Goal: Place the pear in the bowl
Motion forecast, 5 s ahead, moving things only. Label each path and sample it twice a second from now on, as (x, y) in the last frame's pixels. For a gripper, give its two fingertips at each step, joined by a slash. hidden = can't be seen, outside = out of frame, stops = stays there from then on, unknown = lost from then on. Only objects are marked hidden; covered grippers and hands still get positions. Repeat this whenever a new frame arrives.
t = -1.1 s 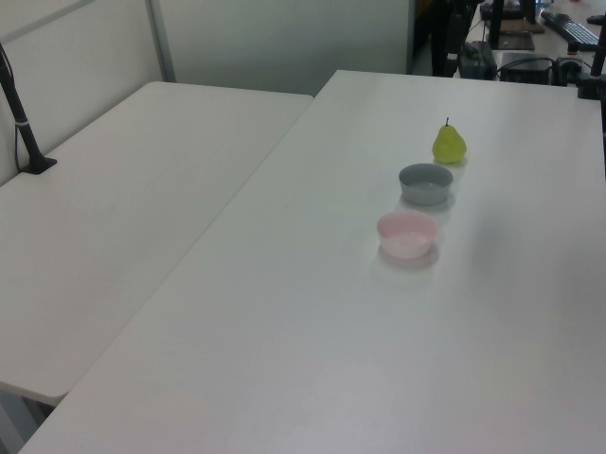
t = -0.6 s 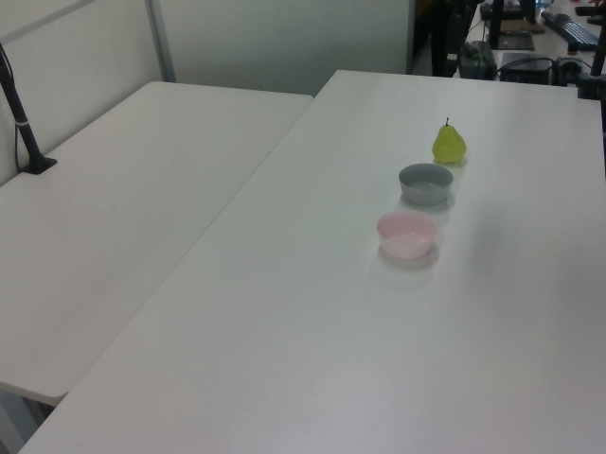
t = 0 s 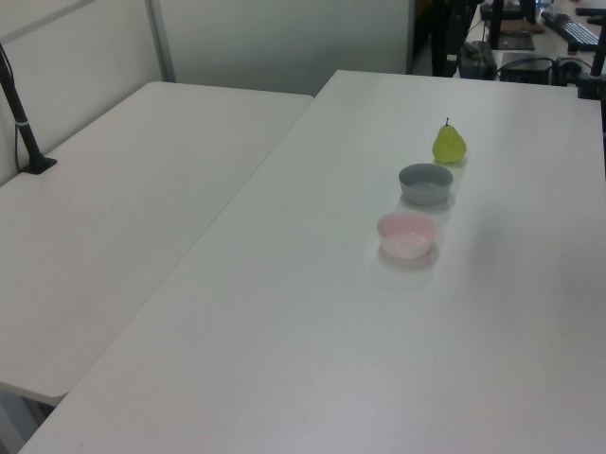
green pear: (449, 146) (449, 146) (449, 146) (449, 146) (449, 146) (449, 146) (449, 146) (456, 131) (467, 87) (468, 56) (450, 61)
gripper: (455, 57)/(450, 73) (458, 52)/(459, 67) (466, 53)/(471, 68) (465, 80)/(463, 97) (457, 114)/(454, 132) (453, 133)/(450, 152) (452, 141)/(450, 154) (459, 127)/(457, 140) (471, 84)/(468, 95) (474, 46)/(473, 57) (452, 59)/(451, 69)

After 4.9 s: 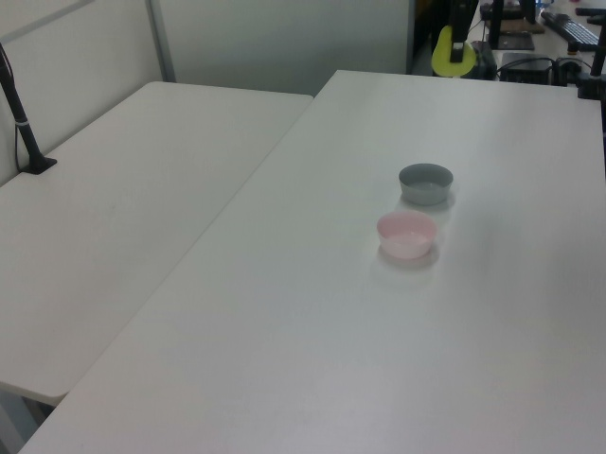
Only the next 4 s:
green pear: (454, 54) (434, 99) (416, 162) (406, 211) (411, 225) stops
gripper: (456, 53)/(456, 63) (436, 100)/(436, 111) (419, 158)/(419, 172) (409, 206)/(408, 222) (412, 216)/(410, 234) (407, 190)/(401, 211) (425, 131)/(418, 151) (448, 78)/(436, 95) (467, 41)/(454, 54)

